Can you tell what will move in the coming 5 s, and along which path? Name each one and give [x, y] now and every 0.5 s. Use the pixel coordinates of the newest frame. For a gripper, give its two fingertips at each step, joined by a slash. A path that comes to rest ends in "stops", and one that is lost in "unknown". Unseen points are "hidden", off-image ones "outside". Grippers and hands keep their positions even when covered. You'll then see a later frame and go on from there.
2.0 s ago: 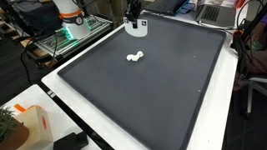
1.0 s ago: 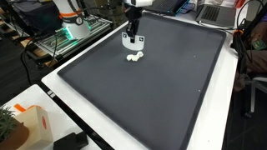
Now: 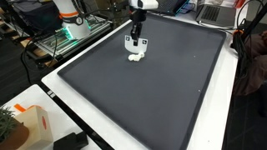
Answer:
white dough scraper: [136, 45] [137, 46] [139, 46] [140, 47] [145, 48] [147, 49] [145, 46] [146, 42] [145, 31] [144, 38] [139, 30]
large white dough lump: [136, 57] [137, 57] [137, 57] [138, 57] [141, 58] [144, 58] [141, 59] [141, 58] [143, 55] stops
small white dough piece: [142, 55] [142, 55] [143, 55] [144, 56] [147, 57] [150, 58] [148, 57] [147, 54] [149, 51] [149, 51] [148, 49]
gripper: [136, 46]/[136, 45] [137, 47]/[137, 47] [138, 47]/[138, 46] [140, 47]/[140, 47] [144, 48]/[144, 48] [149, 50]/[149, 49] [144, 49]/[144, 48] [143, 44]/[143, 43] [145, 33]/[145, 32] [142, 41]/[142, 40] [138, 32]/[138, 32]

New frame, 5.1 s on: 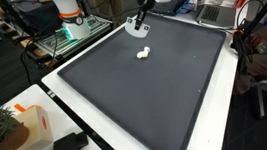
white dough scraper: [138, 28] [141, 22] [142, 23] [146, 32] [147, 40] [147, 42] [147, 38] [147, 34] [145, 25] [141, 11] hidden
small white dough piece: [147, 49] [147, 49] [147, 49] [147, 49] [147, 49] [147, 48] [147, 45] [146, 43] stops
gripper: [136, 30]/[136, 29] [140, 22]/[140, 22] [140, 23]/[141, 23] [147, 33]/[147, 33] [147, 42]/[147, 41] [147, 44]/[147, 43] [147, 45]/[147, 45] [141, 40]/[141, 39] [148, 29]/[148, 28] [146, 12]/[146, 12] outside

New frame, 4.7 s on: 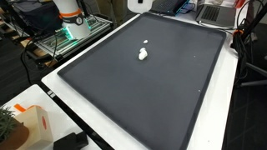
gripper: [140, 3]/[140, 3] outside outside outside outside [125, 2]/outside [126, 4]/outside [129, 10]/[137, 4] [134, 9]/[146, 5] [132, 12]/[145, 9] [132, 13]/[146, 10]

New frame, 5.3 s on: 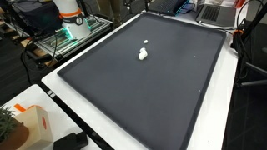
gripper: [132, 14]/[147, 12] [134, 20]/[149, 18] [137, 23]/[151, 22] [138, 24]/[153, 23] [138, 27]/[152, 25] [136, 30]/[151, 29] [137, 30]/[152, 28] [132, 35]/[145, 32] [132, 36]/[144, 33] [131, 43]/[140, 37] [129, 49]/[134, 40]

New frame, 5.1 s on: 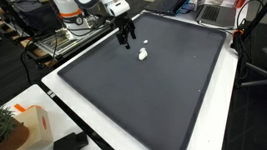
gripper: [129, 49]/[134, 40] [132, 48]/[137, 38] [135, 45]/[135, 36] [134, 49]/[131, 39] [135, 48]/[133, 38] [138, 48]/[137, 37] [140, 41]/[140, 31] [140, 40]/[142, 31] [139, 40]/[142, 32] [141, 40]/[147, 32] [146, 37]/[152, 29]

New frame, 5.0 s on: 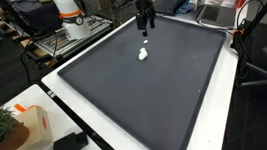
gripper: [146, 37]/[152, 29] [144, 35]/[151, 29] [145, 30]/[152, 25] [146, 30]/[153, 23] [151, 31]/[158, 22] [155, 33]/[161, 24] [155, 41]/[162, 33] [157, 41]/[165, 33] [152, 38]/[162, 31] [154, 39]/[165, 33] [154, 42]/[165, 37]

